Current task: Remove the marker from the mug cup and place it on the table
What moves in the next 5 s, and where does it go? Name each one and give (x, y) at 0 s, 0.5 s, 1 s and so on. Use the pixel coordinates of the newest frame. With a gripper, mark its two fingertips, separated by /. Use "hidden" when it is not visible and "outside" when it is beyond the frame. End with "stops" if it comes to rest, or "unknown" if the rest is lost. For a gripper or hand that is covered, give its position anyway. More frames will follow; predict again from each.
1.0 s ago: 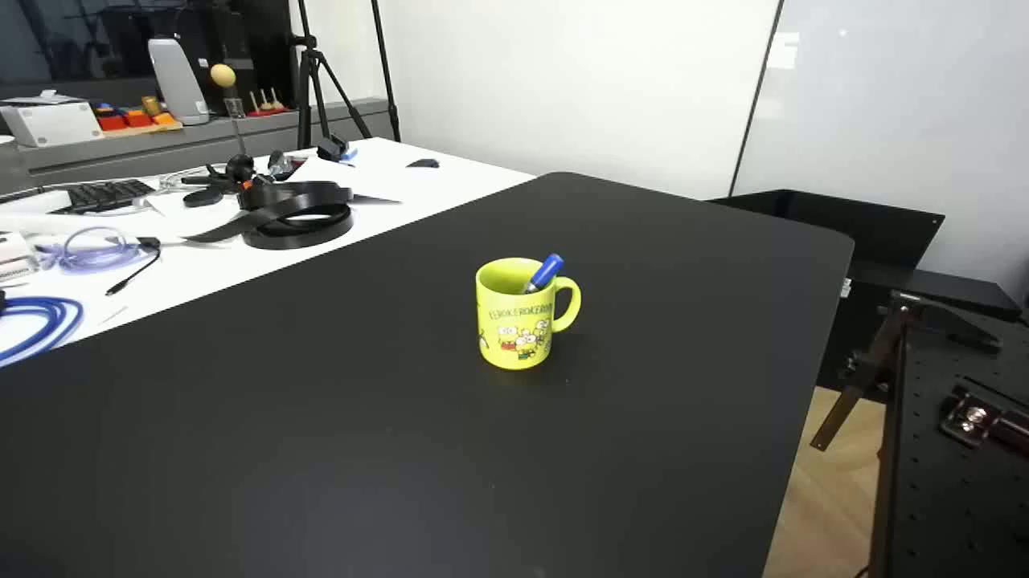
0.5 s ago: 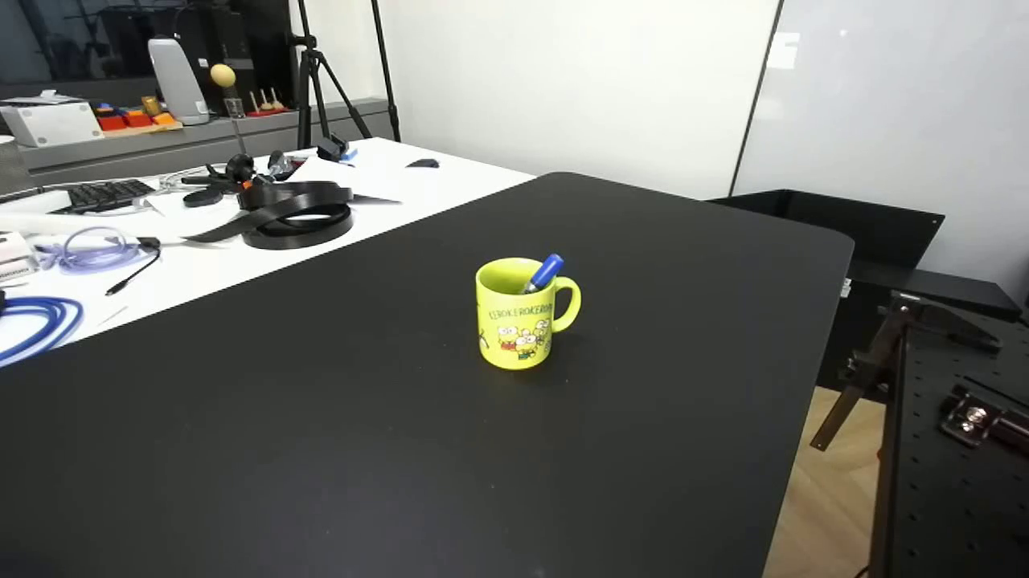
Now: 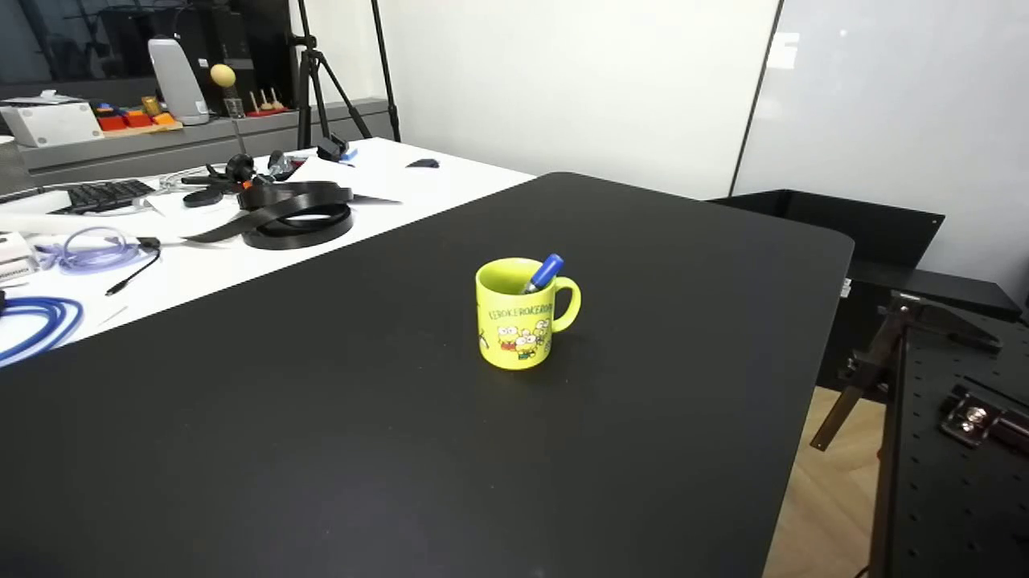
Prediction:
gripper: outside outside (603, 87)/(588, 96) (581, 119)/(564, 140) (575, 139)/(553, 164) (584, 203)/(564, 235) (589, 242)/(570, 278) (574, 247)/(554, 285) (560, 252)/(542, 284) (555, 266)/(548, 278) (545, 247)/(539, 256)

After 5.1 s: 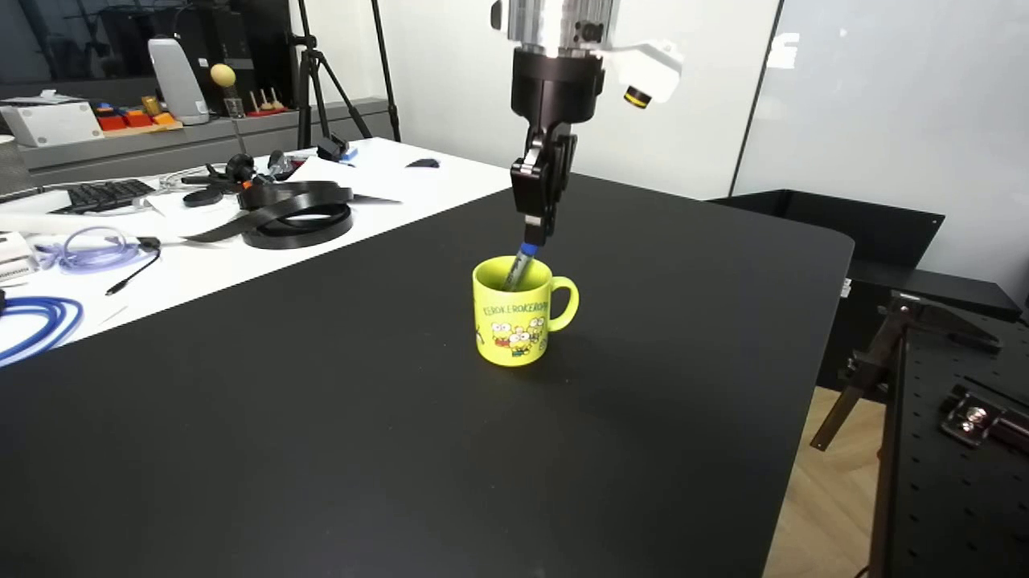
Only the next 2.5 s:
blue-capped marker: (518, 271) (541, 245) (565, 220) (583, 216) (592, 258) (593, 270)
gripper: (541, 232)/(535, 241) (542, 145)/(535, 152) (567, 123)/(558, 128) (593, 177)/(584, 183) (597, 217)/(588, 223) (595, 226)/(579, 239)

